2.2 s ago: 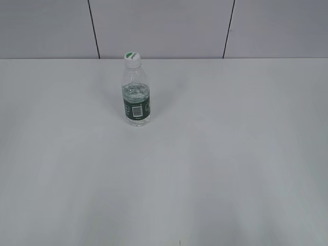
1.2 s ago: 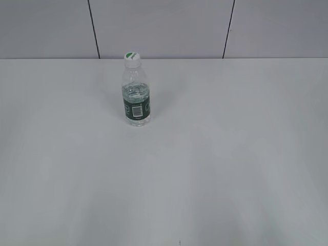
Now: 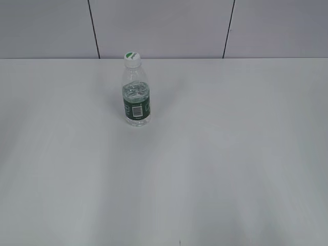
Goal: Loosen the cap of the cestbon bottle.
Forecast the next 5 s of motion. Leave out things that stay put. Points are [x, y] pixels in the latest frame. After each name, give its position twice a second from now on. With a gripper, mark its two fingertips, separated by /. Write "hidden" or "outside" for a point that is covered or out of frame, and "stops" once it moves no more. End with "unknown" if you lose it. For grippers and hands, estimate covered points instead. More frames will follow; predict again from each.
robot's left gripper: outside outside [4, 48]/[16, 50] [51, 59]/[60, 62] [66, 50]/[72, 53] [78, 76]/[80, 81] [77, 74]/[80, 80] [82, 72]/[87, 85] [91, 80]/[95, 96] [117, 95]/[118, 111] [134, 97]/[136, 114]

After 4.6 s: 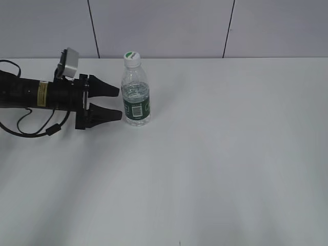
clear water bottle with green label and white cap: [136, 91] [136, 91] [136, 91] [136, 91] [136, 91] [136, 91] [138, 92] [147, 94] [159, 92] [165, 90] [165, 88]
robot's left gripper: [121, 97]/[122, 113] [135, 97]/[137, 114] [143, 101]/[145, 118] [146, 96]/[149, 111] [147, 100]/[150, 115] [153, 103]/[157, 118] [154, 104]/[157, 114] [159, 106]/[161, 117] [181, 104]/[183, 117] [181, 101]/[184, 113] [181, 101]/[184, 112]

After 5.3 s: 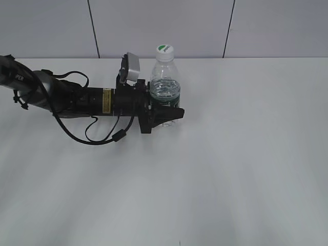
clear water bottle with green label and white cap: [165, 88] [165, 87] [165, 86] [166, 87] [169, 90] [169, 91] [170, 92] stops
robot's left gripper: [181, 100]/[184, 112] [181, 99]/[184, 111] [181, 99]/[184, 110] [182, 100]/[185, 111] [185, 101]/[188, 114] [185, 103]/[188, 115] [185, 104]/[188, 116] stops
robot's right gripper: outside outside outside outside [262, 13]/[288, 16] [206, 6]/[230, 11] [173, 28]/[195, 34] [163, 39]/[185, 44] [155, 51]/[177, 55] [158, 58]/[180, 61] [159, 57]/[181, 60]

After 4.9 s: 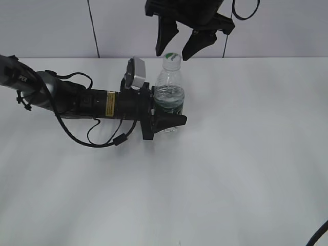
robot's right gripper: [158, 55]/[181, 58] [162, 62]/[181, 65] [163, 63]/[178, 64] [163, 64]/[177, 63] [166, 66]/[178, 62] [168, 66]/[177, 60] [169, 67]/[176, 59] [171, 68]/[173, 58] [173, 69]/[171, 57] [176, 69]/[172, 57] [177, 69]/[172, 57]

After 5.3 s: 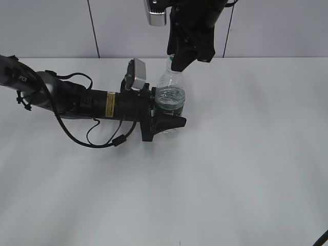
clear water bottle with green label and white cap: [171, 95] [171, 95] [171, 96] [170, 100] [170, 104] stops
robot's left gripper: [184, 107]/[187, 120] [185, 107]/[187, 120] [185, 107]/[187, 120] [185, 109]/[187, 122] [184, 117]/[186, 130] stops
robot's right gripper: [177, 69]/[172, 57] [177, 70]/[172, 56] [173, 74]/[167, 53] [168, 60]/[169, 40] [164, 58]/[172, 42] [171, 53]/[195, 48] [164, 60]/[189, 61] [161, 72]/[184, 73] [161, 72]/[181, 73] [161, 72]/[181, 74] [164, 73]/[179, 73]

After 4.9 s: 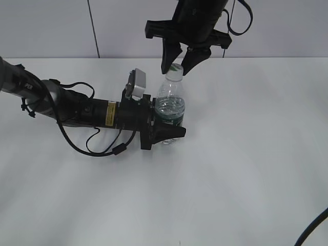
robot's right gripper: [164, 73]/[179, 73] [164, 74]/[177, 72] [165, 76]/[174, 70] [167, 77]/[171, 68] [171, 78]/[170, 67] [170, 78]/[169, 67] [169, 78]/[168, 66] [167, 79]/[167, 64] [162, 55]/[169, 43] [162, 49]/[180, 48] [164, 60]/[183, 62]

